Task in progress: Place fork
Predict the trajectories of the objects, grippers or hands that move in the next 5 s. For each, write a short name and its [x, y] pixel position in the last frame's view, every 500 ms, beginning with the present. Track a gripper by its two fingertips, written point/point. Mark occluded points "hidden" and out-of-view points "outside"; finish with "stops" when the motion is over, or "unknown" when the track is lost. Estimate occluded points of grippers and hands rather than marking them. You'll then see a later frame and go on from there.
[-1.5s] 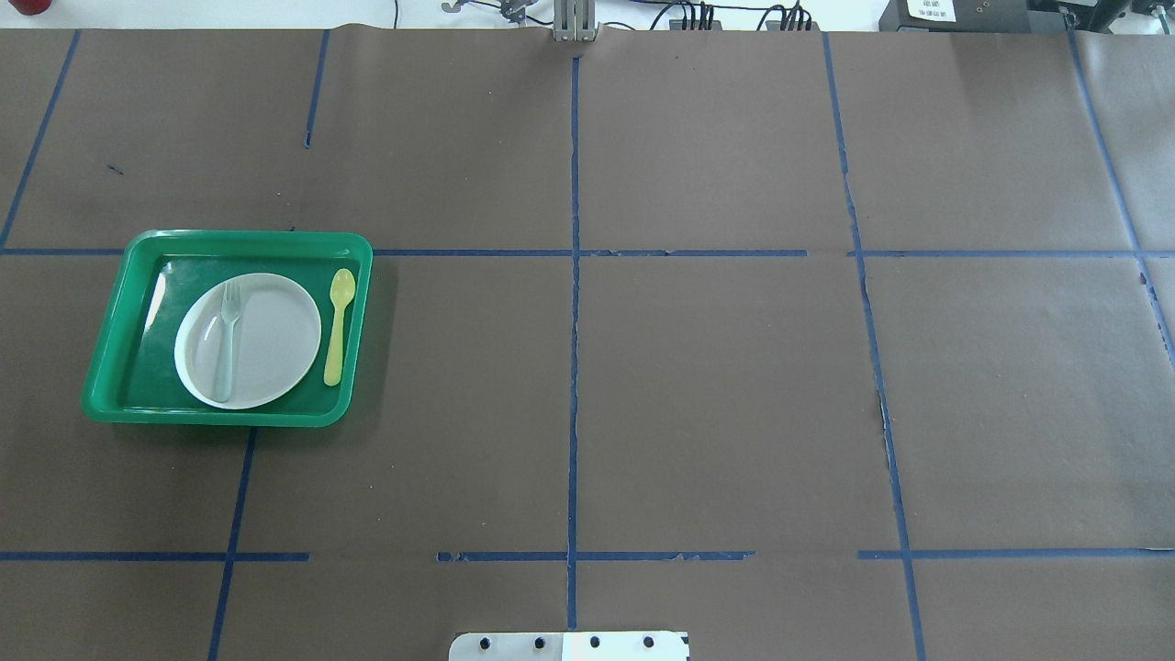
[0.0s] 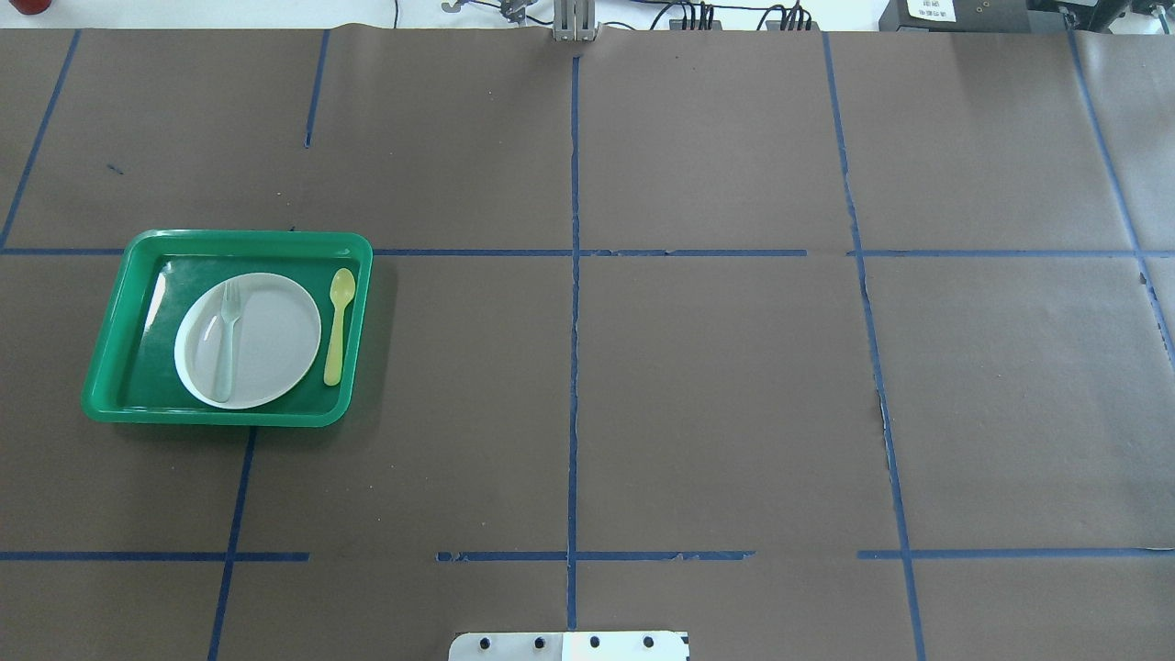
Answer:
pale green plastic fork: [228, 340] [228, 340] [228, 340] [228, 340] [228, 340] [228, 340] [225, 340] [196, 326] [151, 305] [134, 303] [139, 314]
robot's left gripper: outside [66, 255]/[137, 258] [162, 296]/[225, 297] [198, 327]/[256, 328] [204, 335]/[249, 335] [208, 338]/[241, 338] [222, 340]/[229, 340] [206, 319]/[212, 319] [139, 294]/[145, 295] [132, 302]/[138, 303] [136, 311]/[142, 311]

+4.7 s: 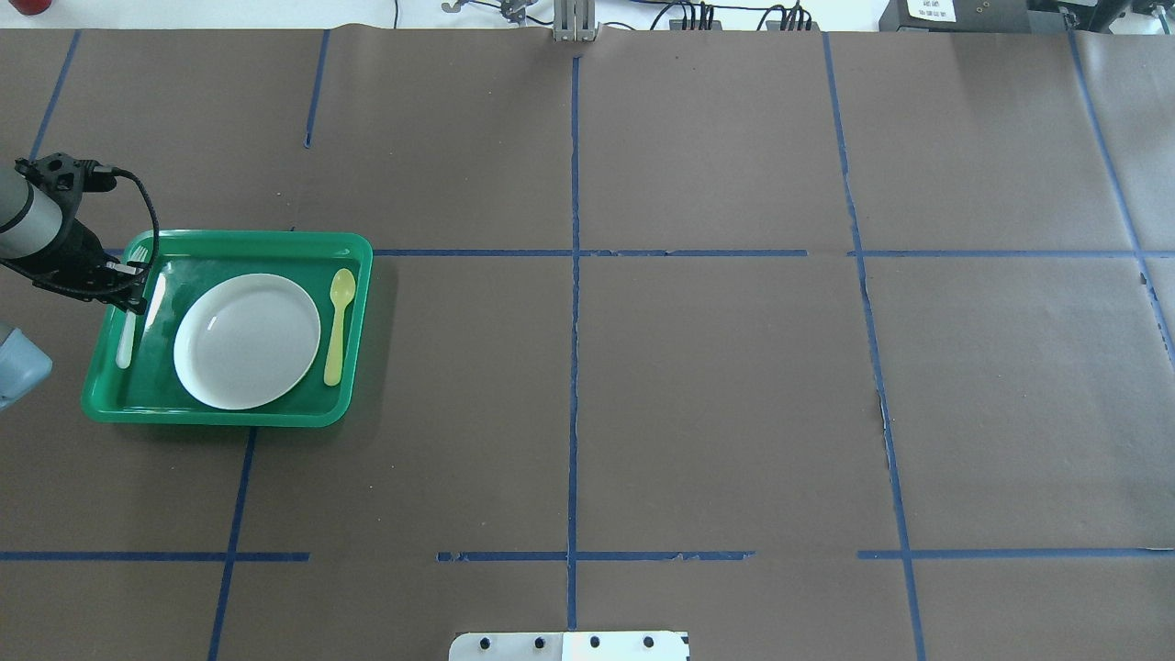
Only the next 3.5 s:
pale green plastic fork: [132, 307] [144, 320] [156, 324] [168, 327] stops
robot's left gripper: [132, 305]/[138, 305] [143, 317]/[149, 318] [127, 317]/[169, 319] [65, 262]/[110, 267] outside outside outside outside

